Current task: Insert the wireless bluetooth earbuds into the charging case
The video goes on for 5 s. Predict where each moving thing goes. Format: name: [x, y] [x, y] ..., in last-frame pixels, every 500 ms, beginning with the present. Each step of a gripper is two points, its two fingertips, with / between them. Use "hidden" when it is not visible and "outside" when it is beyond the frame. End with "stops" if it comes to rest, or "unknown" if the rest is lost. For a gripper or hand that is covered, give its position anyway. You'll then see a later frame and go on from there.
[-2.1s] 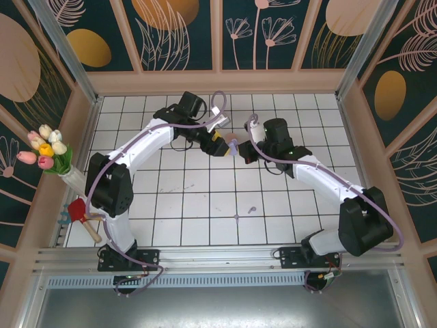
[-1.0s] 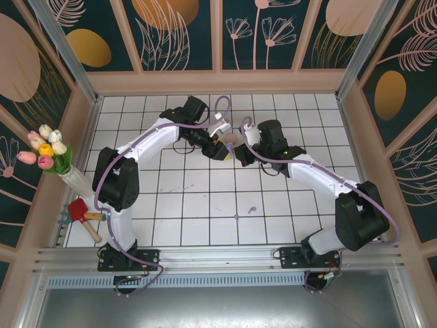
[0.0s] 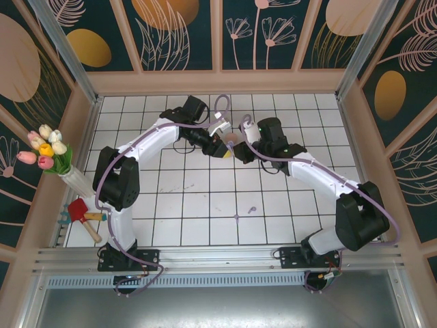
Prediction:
purple charging case: [230, 147] [226, 148] [212, 143] [201, 133] [199, 132] [198, 132] [196, 131] [194, 130] stops
robot's left gripper: [228, 152]/[230, 154] [225, 150]/[227, 153] [211, 144]/[214, 148] [202, 133]/[205, 138] [200, 133]/[204, 137] [200, 132]/[203, 137] [196, 131]/[200, 135] stops
robot's right gripper: [234, 149]/[236, 148] [252, 134]/[263, 131] [260, 153]/[270, 157] [254, 162]/[265, 166] [248, 163]/[259, 167] [243, 165]/[254, 169] [231, 194]/[241, 195] [230, 207]/[238, 207] [231, 212]/[239, 212] [234, 215]/[242, 215] [235, 217]/[241, 217]

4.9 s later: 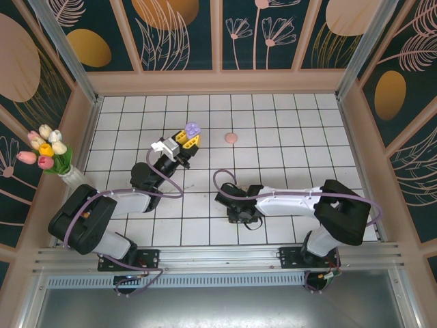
robot's right gripper: [235, 216]/[242, 216] [236, 216]/[240, 216] [233, 211]/[236, 211] [227, 205]/[229, 204] [223, 206]/[233, 205] [223, 200]/[233, 201] [224, 203]/[233, 204] [225, 205]/[233, 206] stops

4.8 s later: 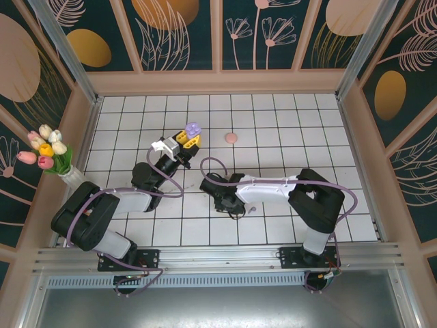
purple charging case: [193, 130] [193, 130] [193, 130] [193, 130] [195, 131] [198, 133] [201, 133] [205, 130] stops
purple earbud: hidden hidden hidden hidden hidden hidden [236, 128] [224, 121] [216, 123] [211, 125] [211, 125]
robot's left gripper: [194, 131]/[199, 135] [194, 132]/[199, 135] [194, 132]/[199, 135] [194, 132]/[199, 135] [195, 132]/[199, 136] [196, 133]/[200, 136] [202, 135]/[206, 140] [206, 131]/[209, 137] [209, 131]/[212, 136] stops
robot's right gripper: [224, 207]/[231, 208] [225, 207]/[232, 208] [227, 207]/[231, 207] [229, 204]/[232, 204] [231, 197]/[234, 197] [238, 166]/[242, 166] [234, 128]/[237, 128] [222, 124]/[225, 122] [214, 126]/[217, 124] [211, 129]/[214, 127] [209, 128]/[212, 126]

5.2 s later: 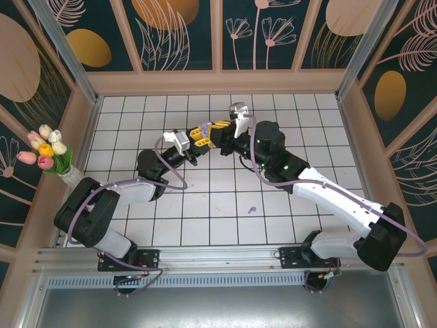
purple earbud: [211, 124] [210, 124] [210, 124] [209, 125] [209, 126] [209, 128] [208, 128] [206, 130] [201, 131] stops
robot's left gripper: [210, 131]/[213, 136] [210, 131]/[213, 136] [211, 131]/[213, 136] [211, 131]/[213, 136] [211, 132]/[214, 137] [211, 132]/[214, 137] [210, 131]/[213, 136] [209, 132]/[212, 137] [204, 133]/[207, 138] stops
robot's right gripper: [209, 127]/[212, 125] [209, 127]/[212, 125] [210, 125]/[212, 124] [208, 128]/[211, 127] [208, 131]/[210, 129] [207, 132]/[213, 128] [206, 128]/[217, 122] [230, 113]/[243, 114] [250, 186]/[259, 193] [250, 197]/[257, 204] [251, 203]/[258, 211]

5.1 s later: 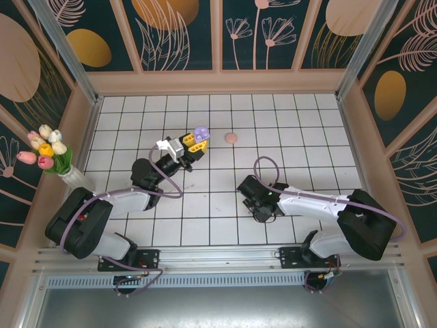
purple charging case: [201, 135] [201, 135] [201, 135] [201, 135] [201, 135] [201, 133] [207, 133] [212, 129] stops
purple earbud: [199, 134] [199, 135] [199, 135] [199, 135] [199, 135] [199, 133] [205, 132] [210, 128] stops
purple earbud: [252, 210] [252, 210] [251, 208] hidden hidden hidden [244, 117] [233, 118] [227, 118] [223, 119] [221, 120]
robot's left gripper: [203, 136]/[206, 141] [202, 137]/[206, 141] [202, 137]/[205, 141] [202, 137]/[205, 141] [202, 137]/[205, 141] [202, 135]/[206, 140] [208, 134]/[211, 139] [212, 131]/[215, 136] stops
robot's right gripper: [251, 203]/[257, 211] [252, 206]/[257, 211] [250, 205]/[254, 207] [240, 196]/[244, 196] [240, 186]/[244, 186] [252, 151]/[256, 152] [241, 118]/[245, 118] [228, 120]/[232, 120] [222, 122]/[226, 121] [219, 122]/[222, 121] [217, 123]/[220, 122]

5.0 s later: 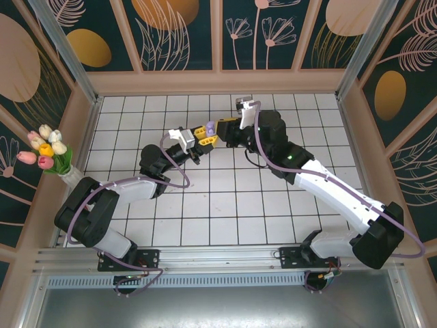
purple charging case: [213, 129] [213, 129] [212, 129] [213, 129] [214, 129] [214, 130] [216, 136] [218, 147] [220, 157] stops
purple earbud: [221, 120] [221, 121] [217, 124] [216, 127] [216, 130] [216, 131] hidden hidden hidden hidden hidden
robot's left gripper: [214, 130]/[217, 136] [214, 130]/[217, 135] [214, 130]/[217, 135] [214, 130]/[217, 135] [215, 131]/[218, 136] [215, 132]/[218, 137] [217, 135]/[220, 139] [223, 139]/[226, 141] [221, 155]/[224, 155] [215, 159]/[223, 156] [186, 146]/[205, 140]
robot's right gripper: [217, 123]/[220, 122] [217, 124]/[220, 123] [214, 127]/[218, 126] [213, 124]/[224, 122] [225, 87]/[236, 89] [210, 115]/[217, 115] [219, 121]/[228, 121] [254, 138]/[263, 141] [256, 140]/[264, 144] [257, 136]/[267, 142] [271, 127]/[292, 140]

